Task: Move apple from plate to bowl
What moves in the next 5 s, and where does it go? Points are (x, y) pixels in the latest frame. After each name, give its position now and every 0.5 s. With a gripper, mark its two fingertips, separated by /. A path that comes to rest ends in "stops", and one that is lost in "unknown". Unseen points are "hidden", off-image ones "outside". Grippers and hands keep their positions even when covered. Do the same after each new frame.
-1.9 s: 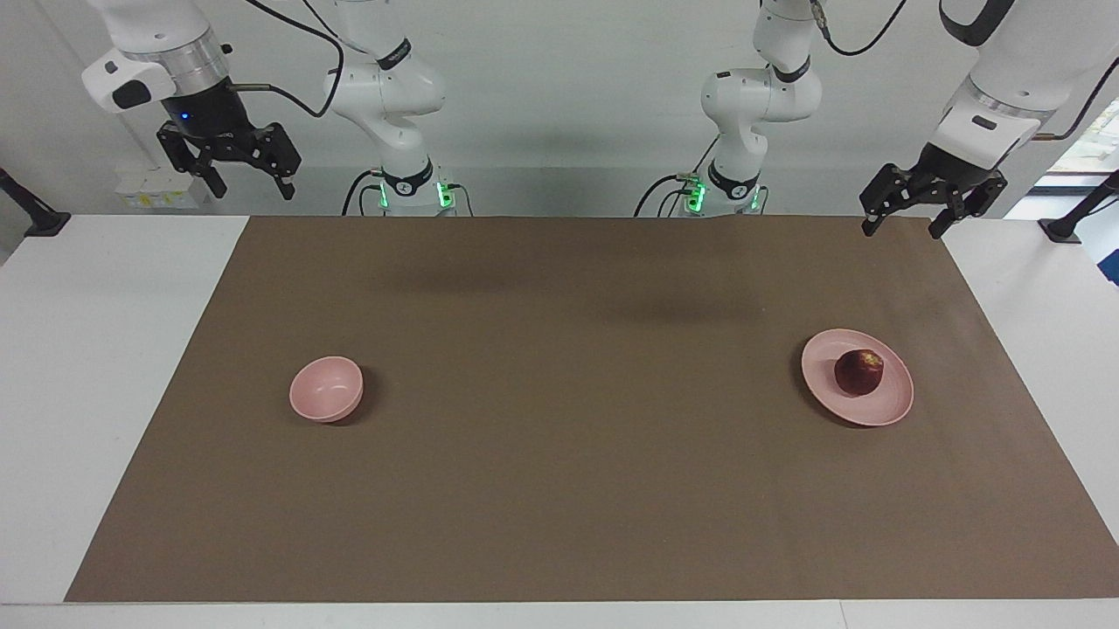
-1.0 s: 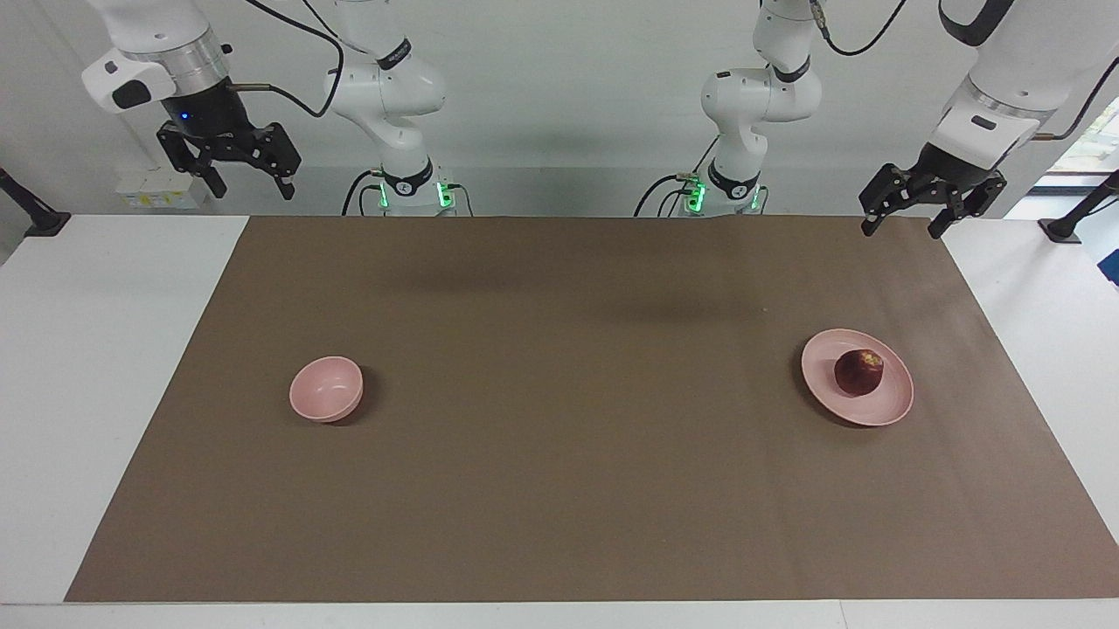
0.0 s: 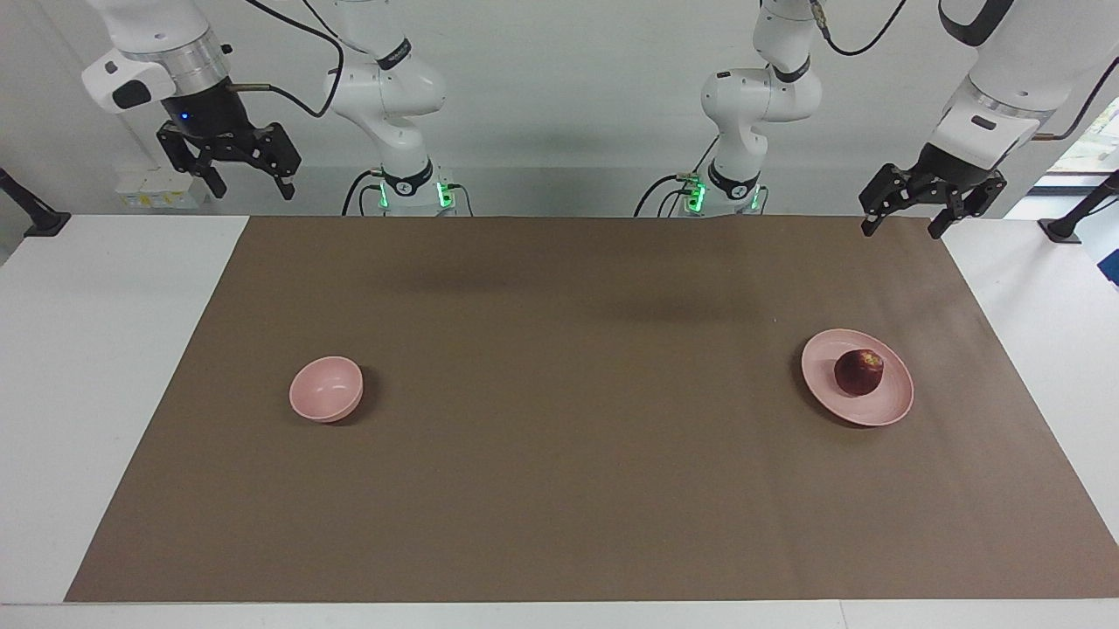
robot's left gripper: (869, 231)/(932, 233) (869, 231)/(932, 233) (869, 231)/(932, 233) (869, 231)/(932, 233) (869, 231)/(931, 233) (868, 232)/(931, 234) (866, 226)/(930, 228) (853, 271)/(912, 272) (830, 321)/(885, 321) (833, 356)/(883, 356) (841, 372)/(890, 373)

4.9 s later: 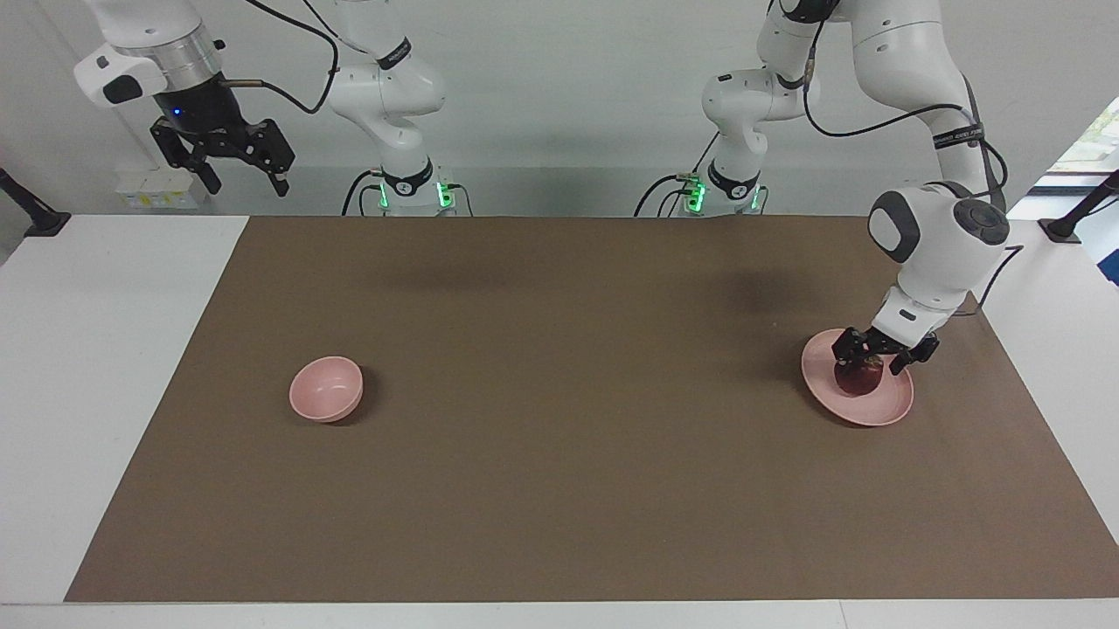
dark red apple: (858, 372) (858, 372) (859, 372) (861, 361) (787, 347) (713, 325) (641, 292) (577, 256) (540, 239) (517, 242) (520, 249)
robot's left gripper: (842, 372)/(891, 373) (835, 371)/(882, 372) (840, 375)/(876, 375) (840, 361)/(881, 365) (796, 347)/(838, 348) (683, 327)/(721, 323) (622, 298)/(645, 281) (566, 268)/(579, 241) (534, 252)/(540, 219) (508, 254)/(510, 219) (519, 268)/(520, 233)
robot's right gripper: (218, 189)/(281, 192) (224, 190)/(288, 192) (232, 193)/(296, 195) (243, 204)/(307, 204) (256, 223)/(318, 223) (319, 235)/(373, 235) (384, 255)/(427, 264) (434, 255)/(461, 279) (457, 244)/(468, 282) (446, 248)/(464, 276) (414, 248)/(431, 249)

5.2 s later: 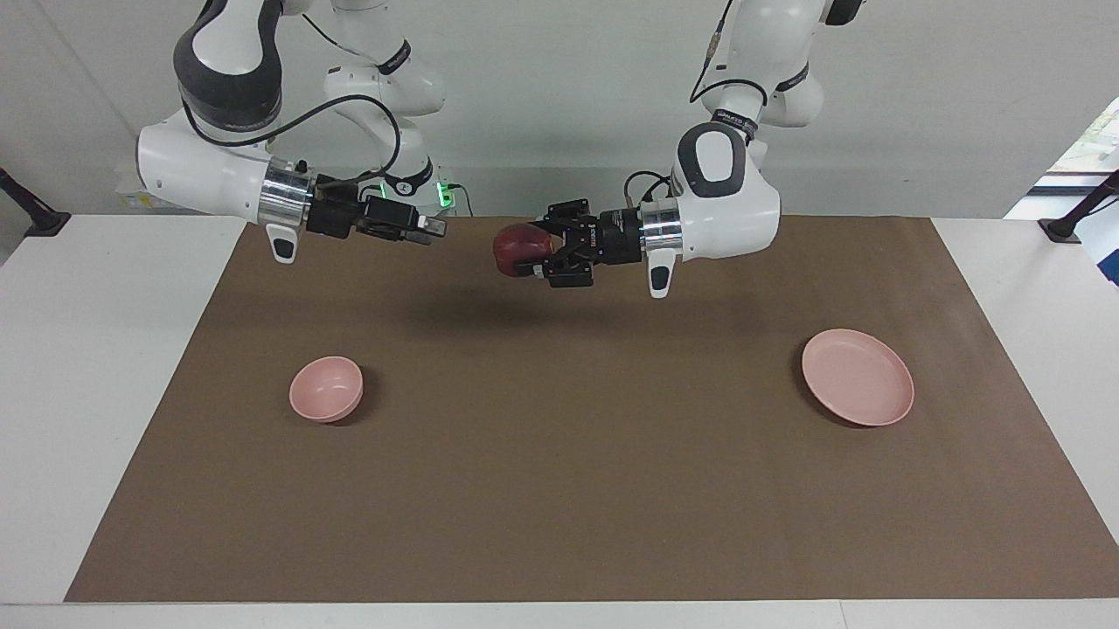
dark red apple: (521, 250) (503, 240) (482, 228) (471, 224) (469, 224) (469, 225) (458, 236) (421, 268) (375, 299) (328, 321) (311, 357)
robot's left gripper: (517, 266)/(518, 232) (500, 257)/(500, 221) (475, 245)/(475, 208) (464, 238)/(463, 201) (465, 241)/(463, 204) (466, 242)/(464, 206) (471, 246)/(469, 199) (522, 284)/(520, 246) (593, 329)/(601, 301) (645, 338)/(667, 317) (755, 329)/(796, 321)
robot's right gripper: (433, 239)/(446, 231) (462, 249)/(471, 225) (469, 248)/(475, 222) (472, 247)/(479, 220) (469, 236)/(476, 209) (471, 235)/(478, 212) (462, 241)/(473, 221) (411, 272)/(430, 260) (360, 300)/(389, 296) (308, 319)/(347, 319) (287, 362)/(330, 361)

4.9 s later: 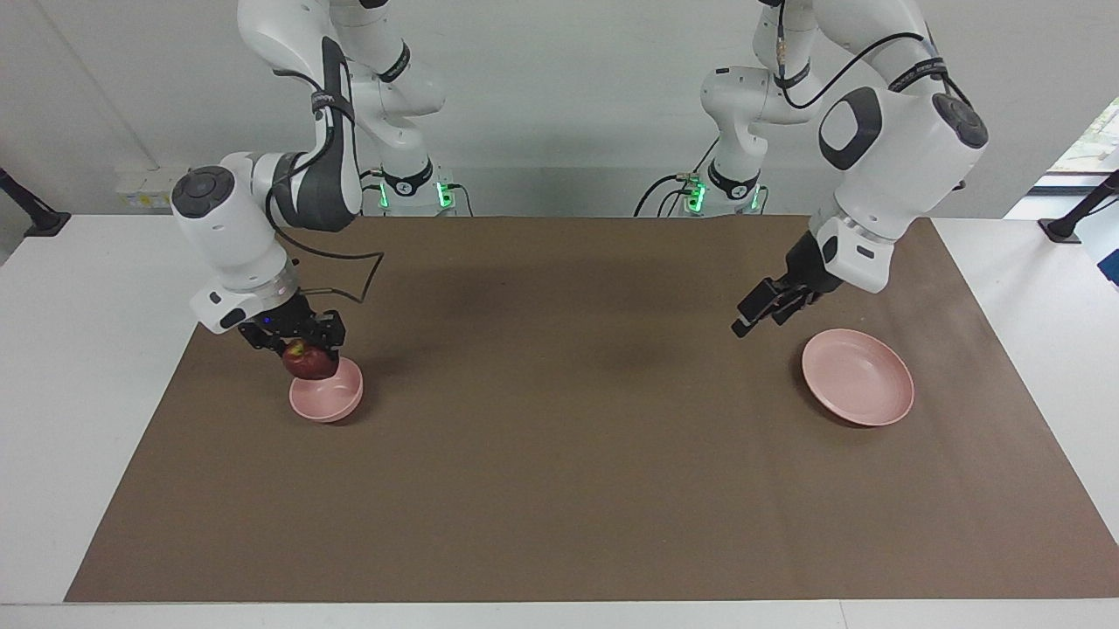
dark red apple: (311, 355) (313, 368) (317, 374) (320, 379) (322, 381) (327, 384) stops
robot's left gripper: (740, 332)/(777, 322) (829, 310)/(883, 307) (849, 230)/(904, 227) (852, 206)/(910, 210) (857, 198)/(919, 198) (847, 196)/(908, 198) (858, 196)/(917, 199) (862, 198)/(922, 199) (868, 200)/(928, 201) stops
robot's right gripper: (289, 356)/(332, 355) (290, 371)/(333, 369) (297, 376)/(338, 374) (300, 379)/(341, 378) (303, 380)/(344, 378) (307, 384)/(348, 383) (302, 384)/(352, 382) (289, 382)/(342, 381) (271, 333)/(330, 330) (255, 260)/(318, 257) (235, 196)/(302, 193)

